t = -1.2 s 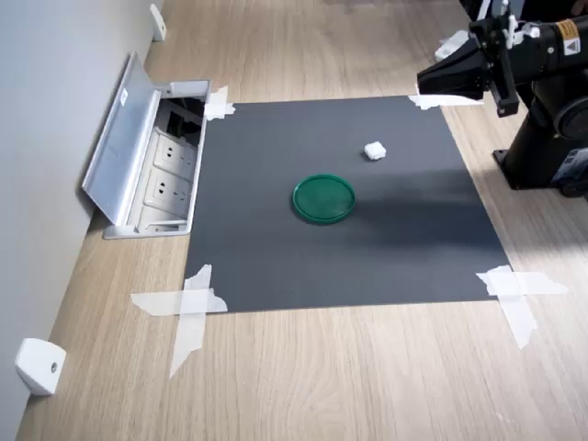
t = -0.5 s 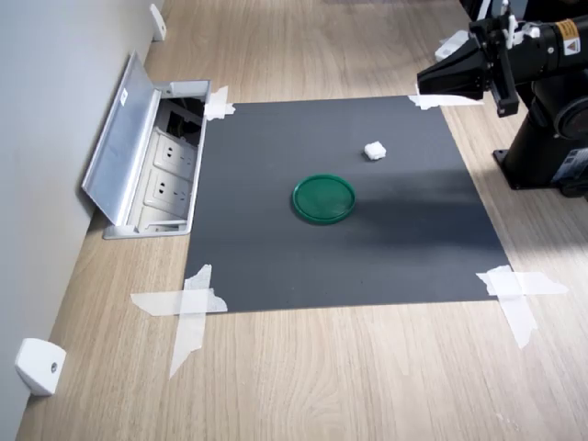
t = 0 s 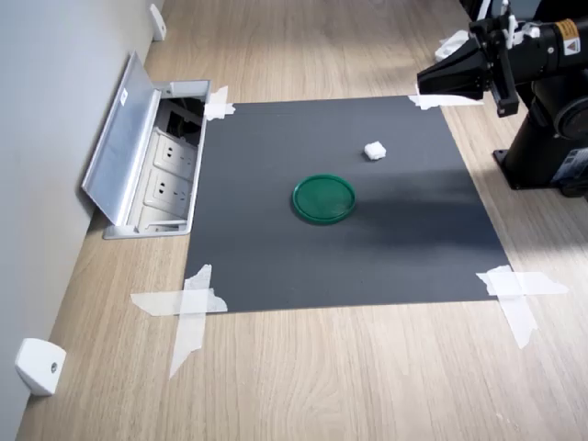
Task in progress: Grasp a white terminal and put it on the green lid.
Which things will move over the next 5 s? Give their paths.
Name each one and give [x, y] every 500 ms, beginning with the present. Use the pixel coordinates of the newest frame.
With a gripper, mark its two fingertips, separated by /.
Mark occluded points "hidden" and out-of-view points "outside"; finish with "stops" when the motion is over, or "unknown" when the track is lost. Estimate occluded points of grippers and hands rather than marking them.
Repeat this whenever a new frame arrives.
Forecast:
white terminal: [375, 151] [375, 151] [375, 151] [375, 151] [375, 151] [375, 151] [375, 151] [375, 151] [372, 148] [354, 147] [326, 179]
black robot gripper: [418, 80]/[420, 87] [420, 80]/[423, 87] [432, 82]/[436, 88] [422, 112]/[428, 119] [407, 124]/[425, 144] [393, 118]/[417, 147] [374, 117]/[395, 143] [365, 143]/[386, 164] [364, 144]/[379, 158] [347, 143]/[361, 157] [318, 176]/[333, 189]

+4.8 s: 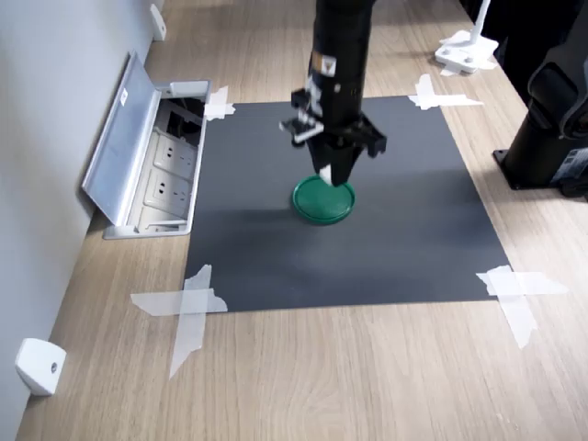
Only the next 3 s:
white terminal: [329, 175] [321, 186] stops
black robot gripper: [322, 171]/[337, 185] [313, 183]/[328, 197] [302, 172]/[332, 197] [309, 77]/[323, 92] [376, 37]/[380, 49] [416, 74]/[417, 84] [415, 75]/[417, 86]

